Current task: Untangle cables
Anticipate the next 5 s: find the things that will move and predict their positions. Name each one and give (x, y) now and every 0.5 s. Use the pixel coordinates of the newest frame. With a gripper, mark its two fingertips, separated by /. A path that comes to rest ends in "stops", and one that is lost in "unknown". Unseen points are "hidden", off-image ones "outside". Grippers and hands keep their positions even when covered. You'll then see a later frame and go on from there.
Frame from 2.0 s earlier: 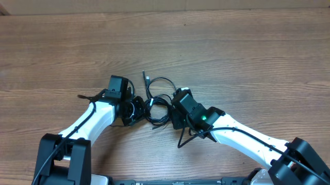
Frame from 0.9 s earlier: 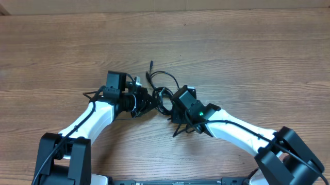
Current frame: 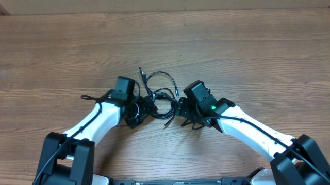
robot's left gripper: (144, 121)/(157, 109) (151, 111)/(156, 108) (145, 112)/(146, 111) (147, 109)/(148, 109) (145, 109)/(145, 109) (146, 109)/(146, 109) (150, 110)/(150, 109) (156, 106)/(157, 106) (161, 104)/(161, 104) (144, 113)/(154, 107) (146, 120)/(152, 116)
robot's right gripper: (177, 108)/(194, 115) (173, 110)/(193, 118) (175, 112)/(191, 116) (175, 114)/(185, 117) (178, 120)/(188, 123) (174, 113)/(182, 115) (173, 116)/(181, 118) (176, 114)/(184, 116) (173, 114)/(181, 118) (176, 114)/(187, 120) (176, 113)/(188, 120)

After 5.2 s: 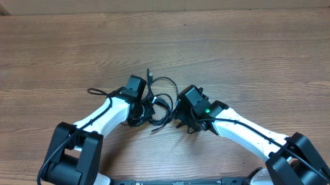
tangled black cable bundle: (159, 105) (162, 104) (164, 103) (167, 104) (165, 99) (167, 96) stops
robot's left gripper: (148, 119)/(150, 118) (150, 118)/(150, 118) (153, 116)/(153, 116) (158, 114)/(158, 114) (154, 110)/(154, 109) (159, 106)/(159, 106) (158, 105)/(158, 105) stops
robot's right gripper: (175, 113)/(189, 121) (174, 116)/(188, 120) (175, 117)/(186, 119) (175, 117)/(182, 119) (182, 109)/(186, 111) (173, 109)/(178, 112) (176, 107)/(179, 109) (178, 105)/(181, 107) (177, 103)/(180, 104) (174, 103)/(176, 105) (167, 107)/(167, 107)

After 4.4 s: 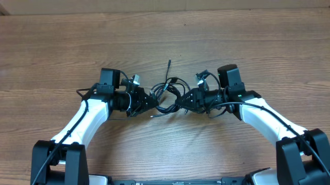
tangled black cable bundle: (168, 95) (167, 95) (166, 97) (171, 99) (184, 97) (186, 100) (183, 104) (176, 101) (168, 101) (164, 101) (164, 104)
robot's left gripper: (158, 104)/(158, 104) (157, 104)/(157, 104) (151, 105)/(155, 101) (150, 110)/(163, 96) (154, 117)/(163, 97) (155, 119)/(161, 104) (165, 113)/(167, 104) (160, 94)/(160, 94) (136, 79)/(136, 79) (142, 84)/(142, 84) (135, 96)/(137, 93)
robot's right gripper: (176, 103)/(178, 105) (167, 107)/(168, 108) (166, 109)/(166, 109) (167, 106)/(167, 106) (175, 96)/(175, 96) (174, 100)/(174, 100) (173, 102)/(173, 102) (170, 104)/(170, 104) (181, 121)/(181, 121) (205, 128)/(205, 128) (199, 109)/(207, 117)

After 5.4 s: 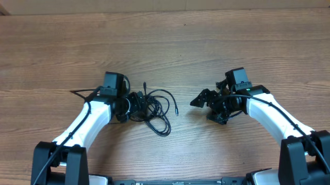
tangled black cable bundle: (154, 110) (156, 109) (159, 108) (156, 106) (154, 106) (154, 107) (152, 108) (151, 108) (152, 109) (151, 108) (148, 106)
robot's left gripper: (134, 113)/(148, 104) (142, 111)/(143, 111) (145, 110)/(145, 110) (143, 105)/(144, 104) (144, 101)/(144, 101) (143, 107)/(144, 104) (137, 108)/(144, 90) (132, 91)/(145, 86) (152, 97)/(159, 91) (152, 102)/(155, 99) (153, 96)/(153, 96)
robot's right gripper: (192, 105)/(207, 116) (186, 114)/(201, 125) (167, 119)/(183, 129) (167, 116)/(184, 126) (168, 114)/(186, 125) (166, 114)/(184, 127) (159, 126)/(173, 140) (165, 120)/(179, 135) (175, 125)/(189, 140) (176, 125)/(192, 141) (177, 126)/(193, 142)

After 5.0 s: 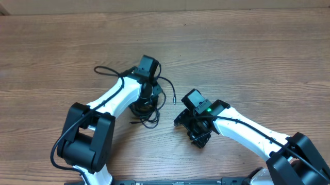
tangled black cable bundle: (148, 106) (152, 99) (151, 100) (151, 98) (149, 92) (147, 89) (144, 100) (142, 110) (144, 110) (146, 108) (154, 100)
robot's left gripper: (153, 96)/(153, 96) (152, 80)/(152, 80) (154, 83)/(159, 79) (145, 96)/(153, 85) (152, 85)/(152, 85) (153, 66)/(153, 66) (143, 91)/(143, 90) (134, 97)/(134, 97) (141, 93)/(141, 93) (146, 94)/(146, 94) (149, 95)/(149, 95)
robot's right gripper: (177, 126)/(193, 142) (176, 119)/(190, 129) (181, 114)/(195, 124) (181, 114)/(196, 124) (182, 113)/(196, 124) (171, 108)/(183, 114) (158, 115)/(167, 118) (182, 102)/(199, 108) (152, 108)/(169, 110) (155, 109)/(166, 111) (154, 105)/(157, 105)

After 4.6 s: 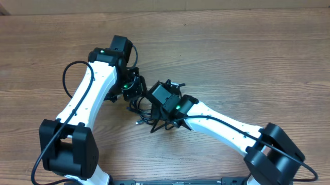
tangled black cable bundle: (146, 108) (156, 97) (165, 87) (168, 86) (166, 91) (164, 95) (159, 89) (151, 76) (150, 73) (156, 85) (157, 88)
robot's left gripper: (147, 95)/(147, 94) (147, 95)/(147, 94) (132, 93)/(132, 93) (117, 88)/(121, 75) (140, 74)/(156, 70) (157, 80)/(165, 85) (147, 78)/(147, 78) (130, 79)/(130, 79) (128, 77)/(128, 77) (131, 76)/(150, 68) (126, 93)/(144, 76)
robot's right gripper: (155, 109)/(165, 111) (154, 104)/(155, 104) (165, 101)/(165, 101) (182, 86)/(182, 86) (174, 93)/(174, 93) (166, 93)/(166, 93) (173, 93)/(173, 93) (182, 84)/(182, 84) (212, 89)/(225, 98) (195, 86)/(216, 97) (192, 85)/(213, 95)

